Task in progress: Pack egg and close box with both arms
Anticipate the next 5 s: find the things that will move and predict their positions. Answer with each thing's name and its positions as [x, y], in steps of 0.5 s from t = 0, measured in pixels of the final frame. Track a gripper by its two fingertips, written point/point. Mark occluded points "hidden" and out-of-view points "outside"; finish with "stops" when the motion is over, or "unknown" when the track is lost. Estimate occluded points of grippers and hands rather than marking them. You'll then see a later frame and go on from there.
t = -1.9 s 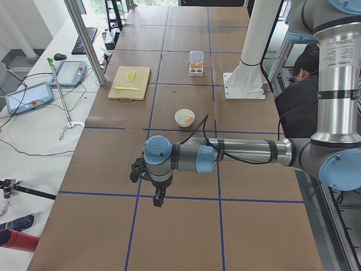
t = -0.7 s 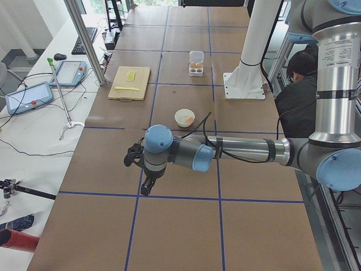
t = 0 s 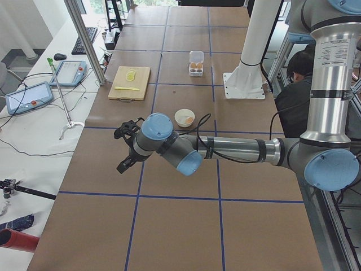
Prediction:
robot's left gripper: [123, 170]/[139, 157] [127, 149]/[145, 140] [148, 126]/[162, 116] [162, 114]/[174, 105] [175, 115]/[183, 110] [181, 118]/[189, 113] [182, 121]/[189, 117] stops

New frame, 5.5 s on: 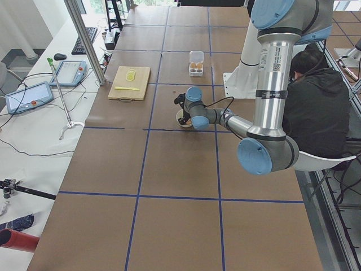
robot's left gripper: [183, 125]/[190, 120] [183, 124]/[191, 119] [183, 125]/[191, 120] [183, 125]/[192, 120] [182, 125]/[190, 120] [173, 114]/[181, 109] [167, 96]/[174, 91] [169, 80]/[174, 72] [184, 68]/[186, 58] [194, 64]/[195, 55] [195, 66]/[195, 57]

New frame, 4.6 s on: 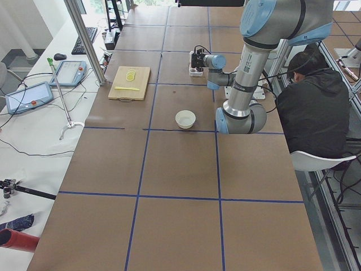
robot's left gripper: [195, 64]/[195, 56] [194, 66]/[194, 58] [195, 67]/[195, 58] [195, 67]/[195, 58] [195, 69]/[195, 58] [194, 68]/[195, 55] [183, 72]/[187, 61] [151, 84]/[159, 75] [134, 117]/[141, 106] [134, 175]/[139, 158] [146, 206]/[152, 186]

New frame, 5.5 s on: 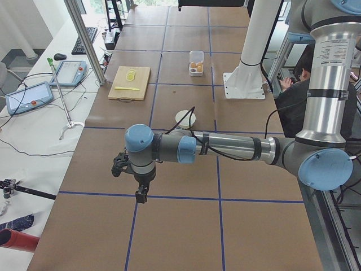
robot's left gripper: [144, 201]/[151, 181] [143, 198]/[150, 178] [141, 195]/[148, 175] [139, 194]/[147, 175] [140, 193]/[147, 173] [140, 191]/[147, 171] [139, 189]/[146, 169] [139, 189]/[146, 169] [139, 188]/[146, 169] [143, 193]/[150, 173] [153, 200]/[158, 179]
robot's right gripper: [179, 11]/[179, 8] [183, 27]/[183, 26] [185, 45]/[186, 44] [189, 55]/[189, 55] [189, 50]/[189, 49] [191, 45]/[191, 44] [198, 52]/[198, 51] [198, 58]/[198, 57] [194, 54]/[194, 54] [188, 39]/[188, 38] [183, 21]/[182, 19]

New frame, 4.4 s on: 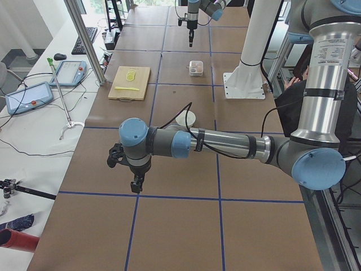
robot's left gripper: [141, 191]/[148, 171] [151, 198]/[156, 178] [160, 202]/[164, 182] [161, 200]/[165, 180] [160, 200]/[165, 180] [160, 200]/[165, 179] [159, 199]/[164, 178] stops
robot's right gripper: [190, 45]/[190, 44] [184, 25]/[184, 24] [183, 13]/[183, 11] [184, 9]/[184, 3] [185, 6]/[185, 1] stops

